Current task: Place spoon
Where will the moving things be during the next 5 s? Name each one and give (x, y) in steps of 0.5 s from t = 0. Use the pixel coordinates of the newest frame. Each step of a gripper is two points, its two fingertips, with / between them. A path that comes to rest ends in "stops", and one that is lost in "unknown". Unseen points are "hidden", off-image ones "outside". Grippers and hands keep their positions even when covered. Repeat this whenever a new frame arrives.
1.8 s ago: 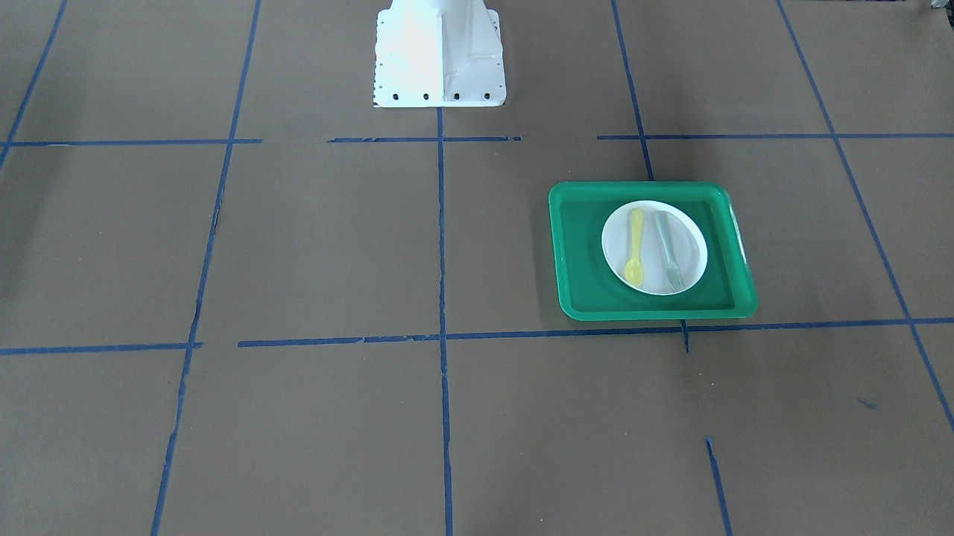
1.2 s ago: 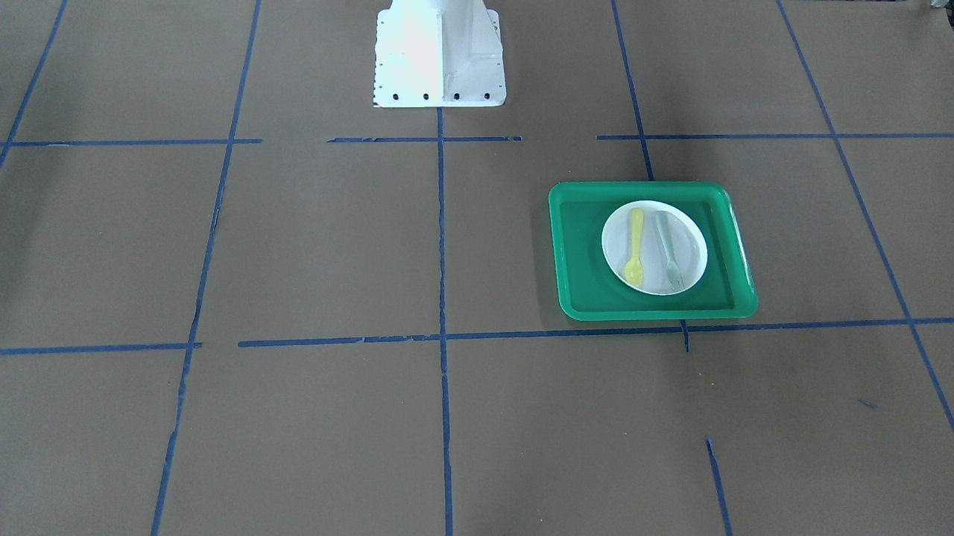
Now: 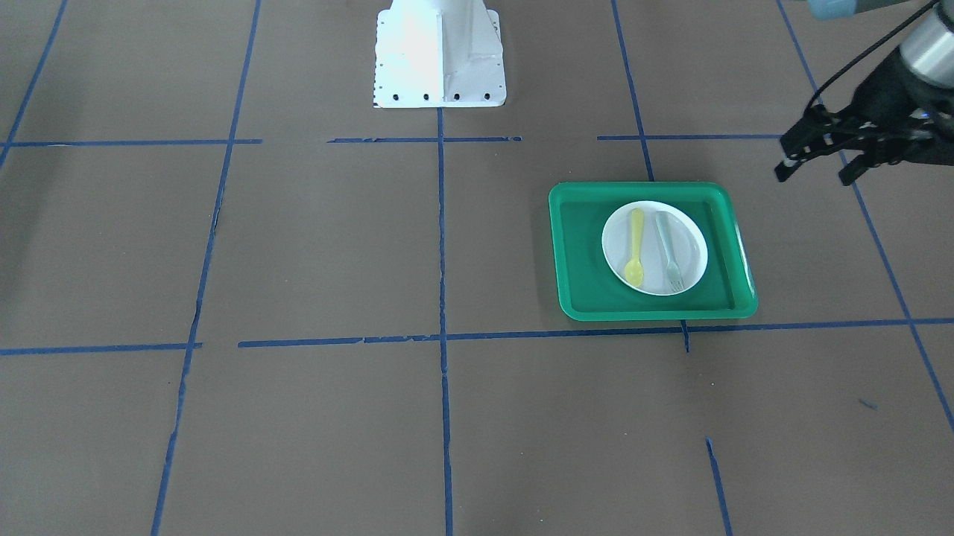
yellow plastic spoon: (635, 250) (635, 250) (635, 250) (635, 250) (635, 250) (635, 250) (635, 246) (635, 238) (625, 239) (609, 244) (593, 250)
robot's left gripper: (841, 182)/(781, 178) (701, 226)/(647, 227) (669, 252)/(620, 256) (665, 249)/(625, 252) (653, 244)/(617, 245) (645, 243)/(618, 244) (633, 244)/(628, 244) (633, 229)/(629, 229) (610, 228)/(605, 228) (589, 235)/(584, 235) (588, 241)/(583, 241)

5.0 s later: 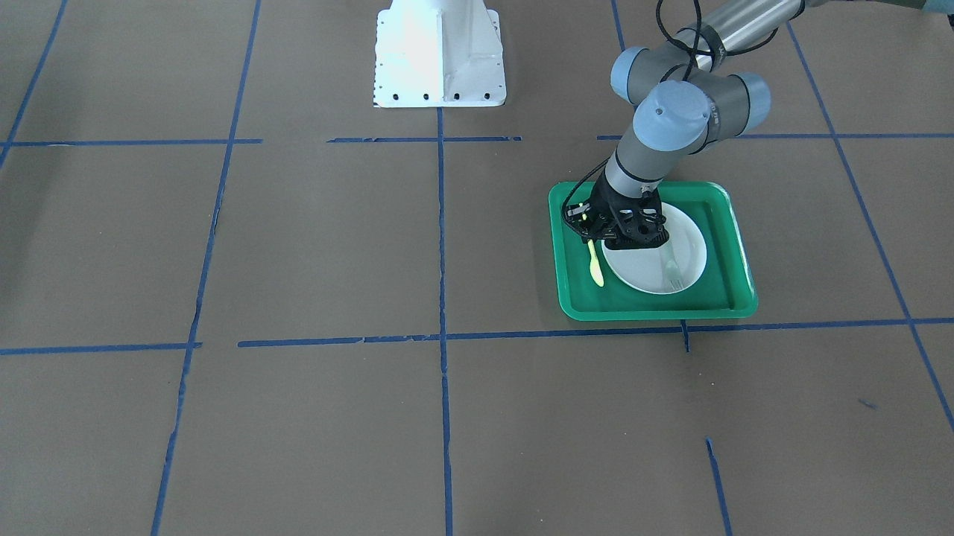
robot's left gripper: (588, 241)/(583, 241) (595, 240)/(575, 241) (595, 233)/(571, 233) (642, 231)/(590, 230) (773, 265)/(708, 256) (952, 277)/(879, 263) outside outside outside stops

